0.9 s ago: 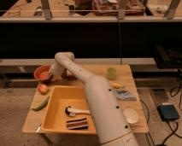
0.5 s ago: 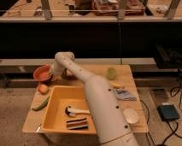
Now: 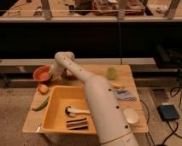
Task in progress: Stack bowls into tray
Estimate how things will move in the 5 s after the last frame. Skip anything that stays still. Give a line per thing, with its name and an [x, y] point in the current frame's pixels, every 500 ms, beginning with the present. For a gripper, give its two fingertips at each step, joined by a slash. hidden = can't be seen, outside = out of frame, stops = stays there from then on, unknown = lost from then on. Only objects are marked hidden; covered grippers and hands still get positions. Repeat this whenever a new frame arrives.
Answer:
red bowl: [43, 74] [43, 74] [43, 69] [42, 69] [42, 69] [46, 68] [51, 67] [55, 69] [57, 78] [58, 83] [61, 94]
robot's right gripper: [51, 79]/[49, 78] [51, 78]/[49, 77] [51, 73]/[49, 72] [50, 74]/[49, 72] [51, 72]/[49, 71] [58, 70]/[56, 68] [65, 71]/[63, 69] [68, 76]/[66, 75] [70, 85]/[68, 84] [70, 87]/[68, 86] [73, 99]/[71, 98]

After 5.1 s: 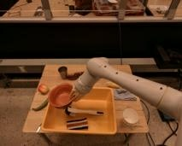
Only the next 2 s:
red bowl: [62, 96] [69, 102] [72, 105] [74, 104] [76, 103]
robot's right gripper: [74, 100]/[72, 99] [78, 109]/[76, 107] [85, 114]/[74, 108] [88, 114]/[71, 103] [88, 114]/[71, 103]

